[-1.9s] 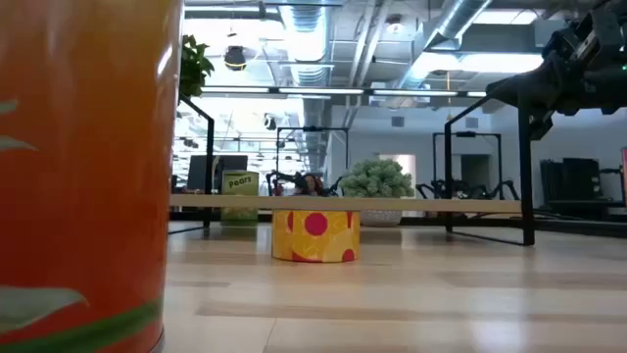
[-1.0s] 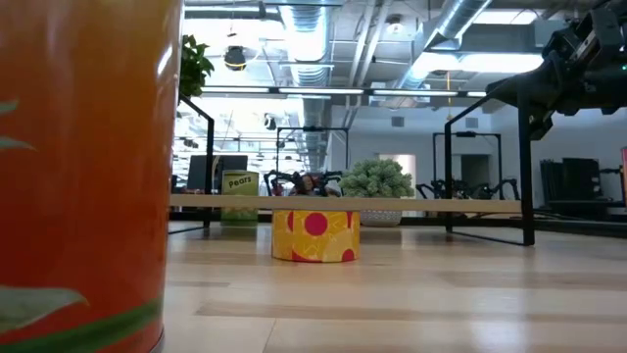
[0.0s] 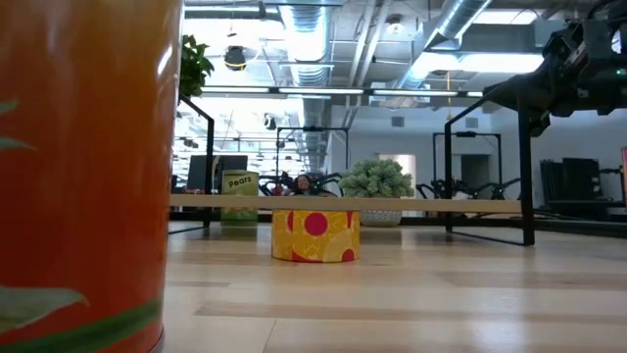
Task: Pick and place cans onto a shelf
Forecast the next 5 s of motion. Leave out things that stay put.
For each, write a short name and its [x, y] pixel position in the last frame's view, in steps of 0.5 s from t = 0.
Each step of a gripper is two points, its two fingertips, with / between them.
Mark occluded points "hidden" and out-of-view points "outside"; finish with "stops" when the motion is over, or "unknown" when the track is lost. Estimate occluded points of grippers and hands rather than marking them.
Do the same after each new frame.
robot's left gripper: [112, 161]/[106, 157] [115, 161]/[111, 157] [116, 161]/[111, 157] [140, 121]/[146, 117] [143, 121]/[148, 116] [148, 40]/[140, 29] [156, 25]/[150, 12] [161, 73]/[158, 63] [164, 57]/[159, 45] stops

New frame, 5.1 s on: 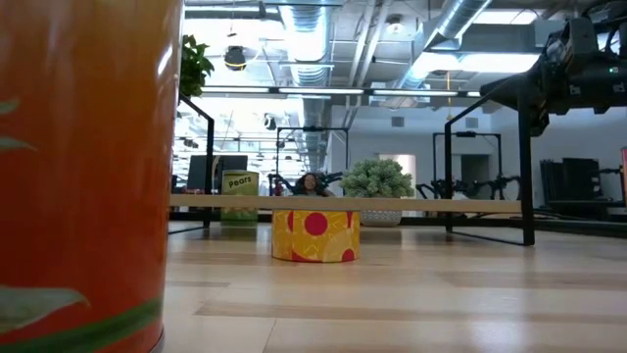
robot's left gripper: [167, 56]/[163, 44] [166, 42]/[161, 30] [167, 42]/[163, 29] [163, 24]/[160, 12] outside [171, 8]/outside [173, 23]/[173, 14] [172, 24]/[173, 15] [173, 31]/[174, 22] stops
robot's right gripper: [480, 89]/[480, 92] [482, 66]/[482, 69] [482, 66]/[482, 69] [482, 66]/[482, 69] [482, 68]/[481, 71] [499, 20]/[497, 24] outside outside/[381, 0] [323, 52]/[324, 53] [283, 125]/[285, 127] [294, 173]/[296, 174]

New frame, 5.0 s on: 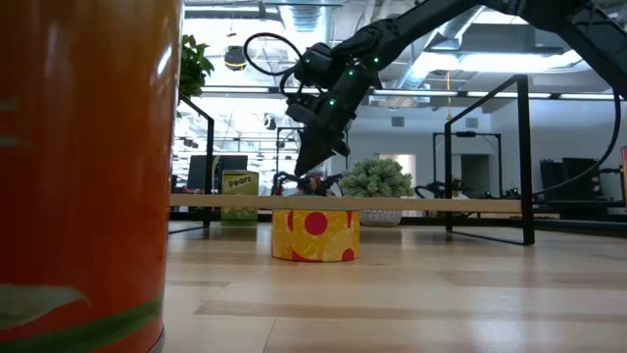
small pink and teal can: hidden hidden hidden hidden hidden hidden [323, 207] [333, 140] [392, 141] [412, 160] [415, 171]
robot's right gripper: [294, 173]/[296, 174] [293, 170]/[298, 174] [295, 173]/[301, 177] [298, 184]/[303, 188] [303, 196]/[309, 198] [318, 202]/[322, 201] [314, 190]/[314, 190] [324, 123]/[324, 123] [380, 125]/[381, 125] [394, 138]/[394, 139] [407, 154]/[408, 154]

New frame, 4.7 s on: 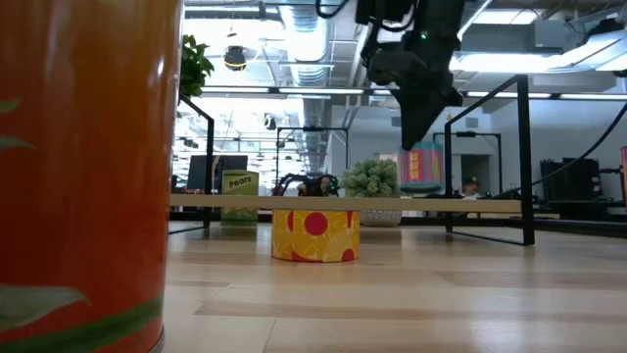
small pink and teal can: [420, 168] [412, 174] [404, 179] [387, 177] [381, 180] [378, 180] [375, 180] stops
robot's left gripper: [172, 40]/[174, 32] [172, 41]/[174, 33] [172, 42]/[174, 33] [172, 42]/[174, 33] [172, 45]/[174, 37] [172, 48]/[174, 40] [172, 48]/[174, 40] [172, 48]/[174, 40] [172, 49]/[174, 41] stops
robot's right gripper: [406, 148]/[406, 148] [404, 155]/[405, 156] [393, 162]/[394, 163] [381, 158]/[382, 159] [372, 165]/[373, 166] [362, 160]/[364, 163] [355, 155]/[359, 161] [358, 125]/[364, 132] [401, 100]/[414, 107] [485, 15]/[496, 33] outside

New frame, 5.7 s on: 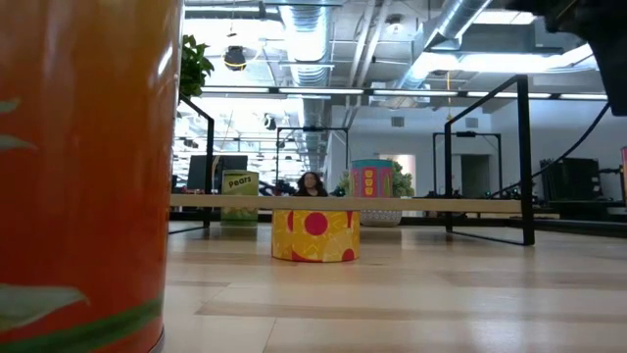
orange and pink fruit can: [625, 186] [625, 186] hidden [580, 92] [385, 85] [299, 90] [279, 111] [276, 146] [295, 158] [307, 162] [312, 163]
robot's right gripper: outside outside outside [600, 54]/[601, 54] [369, 44]/[369, 44] [296, 49]/[296, 49] [282, 73]/[282, 73] [278, 113]/[278, 113] [297, 130]/[297, 130] [308, 135]/[308, 135] [307, 135]/[309, 137]

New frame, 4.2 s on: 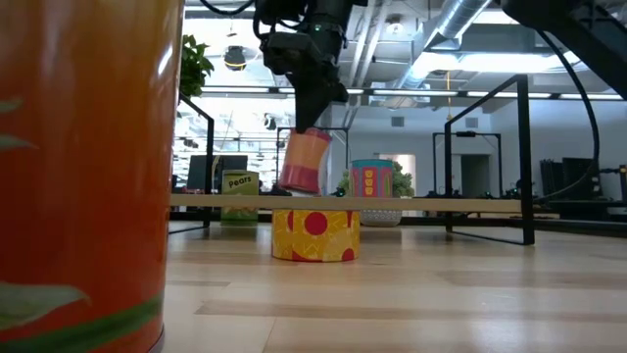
robot's left gripper: [171, 55]/[173, 47] [170, 55]/[173, 48] [170, 55]/[173, 48] [170, 56]/[173, 49] [170, 60]/[172, 53] [170, 57]/[173, 50] [170, 57]/[173, 50] [160, 32]/[158, 20] [70, 32]/[70, 32] outside outside
robot's right gripper: [301, 132]/[301, 132] [308, 135]/[309, 136] [307, 135]/[309, 137] [305, 134]/[307, 136] [300, 133]/[304, 136] [264, 120]/[267, 122] [262, 118]/[264, 120] [259, 74]/[262, 78] [275, 59]/[278, 64] [282, 47]/[285, 52] [288, 50]/[290, 55]

